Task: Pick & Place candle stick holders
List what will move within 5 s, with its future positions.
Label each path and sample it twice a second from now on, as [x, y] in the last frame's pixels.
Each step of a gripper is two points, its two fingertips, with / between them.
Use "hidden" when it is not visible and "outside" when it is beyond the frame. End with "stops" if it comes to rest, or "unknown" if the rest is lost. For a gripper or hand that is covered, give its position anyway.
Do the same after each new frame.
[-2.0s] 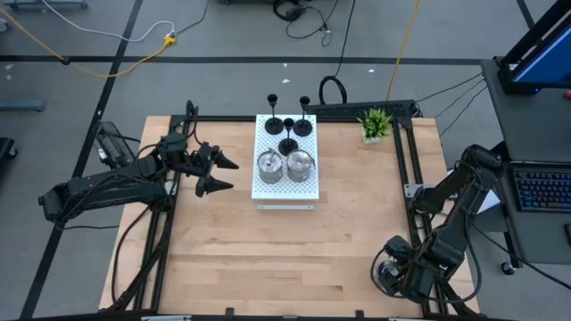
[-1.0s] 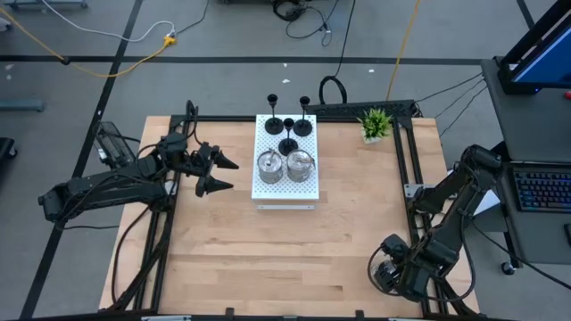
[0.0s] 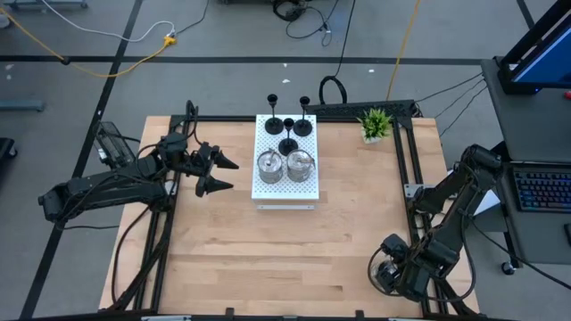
robot's right gripper: [384, 279]/[404, 266] [384, 279]/[404, 266] [382, 281]/[401, 268] [378, 279]/[397, 267] [376, 278]/[394, 267] [374, 281]/[392, 271] [375, 282]/[392, 270] [376, 284]/[391, 269] [376, 284]/[390, 269] [372, 280]/[386, 265] [368, 273]/[382, 259]

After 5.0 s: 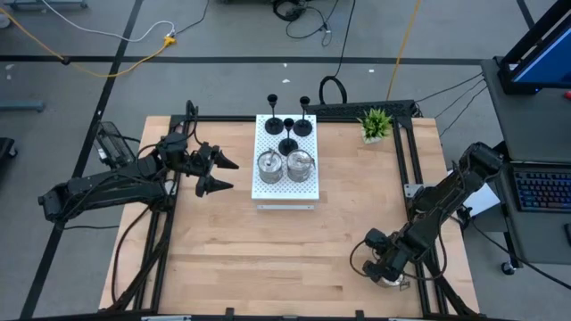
glass candle jar with metal lid: [390, 274] [390, 274] [390, 274] [390, 275] [389, 277] [388, 279] [385, 284] [384, 290] stops
robot's right gripper: [368, 273]/[382, 259] [374, 272]/[387, 258] [383, 273]/[398, 260] [386, 275]/[399, 261] [389, 282]/[401, 268] [389, 284]/[400, 269] [389, 291]/[399, 277] [393, 290]/[404, 275] [392, 290]/[400, 271] [387, 296]/[396, 277] [382, 297]/[389, 277]

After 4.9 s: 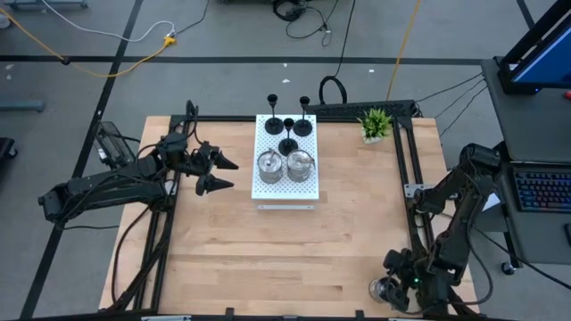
glass candle jar with metal lid: [384, 290] [383, 290] [380, 288] [377, 281] [377, 259] [375, 259] [379, 252] [381, 250] stops
robot's right gripper: [382, 297]/[390, 277] [382, 297]/[388, 276] [378, 298]/[383, 276] [380, 277]/[388, 255] [378, 252]/[388, 230] [375, 252]/[383, 230] [378, 250]/[386, 227] [381, 248]/[389, 225] [382, 257]/[390, 234] [380, 257]/[388, 236] [380, 251]/[389, 230]

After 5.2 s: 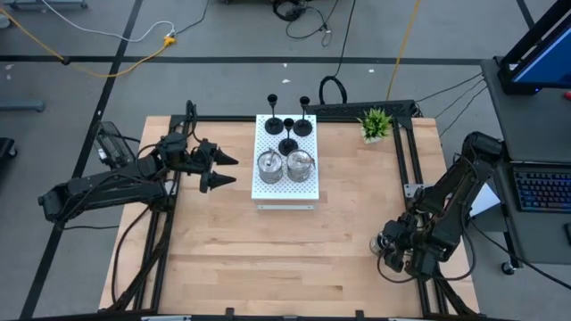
glass candle jar with metal lid: [383, 246] [384, 246] [384, 246] [384, 246] [385, 246] [388, 247] [391, 246] [391, 245] [388, 245] [387, 244] [372, 242]
robot's right gripper: [380, 251]/[389, 230] [377, 249]/[385, 227] [376, 248]/[384, 227] [378, 248]/[385, 228] [378, 247]/[384, 229] [379, 247]/[385, 230] [385, 252]/[393, 231] [388, 257]/[396, 237] [383, 256]/[390, 237] [382, 254]/[389, 236] [368, 252]/[373, 234]

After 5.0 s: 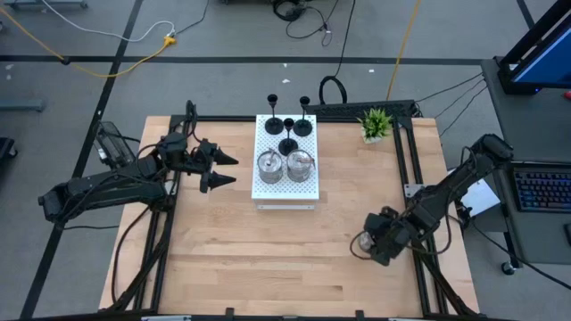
glass candle jar with metal lid: [372, 242] [331, 206] [292, 190] [289, 187] [290, 184] stops
robot's right gripper: [368, 252]/[373, 234] [331, 219]/[335, 199] [289, 201]/[293, 179] [284, 198]/[289, 177] [282, 195]/[287, 172] [280, 192]/[285, 169] [279, 191]/[283, 167] [280, 186]/[283, 162] [281, 185]/[285, 160] [297, 199]/[298, 191] [296, 196]/[296, 196]

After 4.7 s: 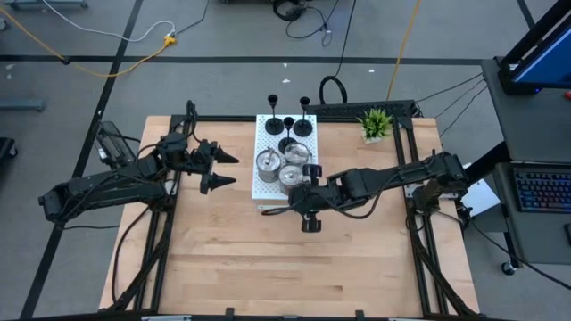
robot's left gripper: [239, 162]/[236, 180] [239, 162]/[236, 180] [239, 161]/[236, 180] [239, 162]/[237, 179] [237, 175]/[225, 195] [222, 167]/[214, 189] [219, 164]/[214, 186] [219, 164]/[214, 186] [230, 163]/[223, 186] [228, 163]/[220, 184] [227, 163]/[220, 182]
robot's right gripper: [296, 198]/[296, 197] [294, 195]/[294, 195] [290, 184]/[290, 184] [294, 200]/[294, 200] [327, 201]/[327, 201] [354, 199]/[354, 199] [362, 189]/[362, 189] [360, 194]/[360, 194] [358, 183]/[358, 183] [367, 179]/[367, 179] [363, 182]/[363, 182]

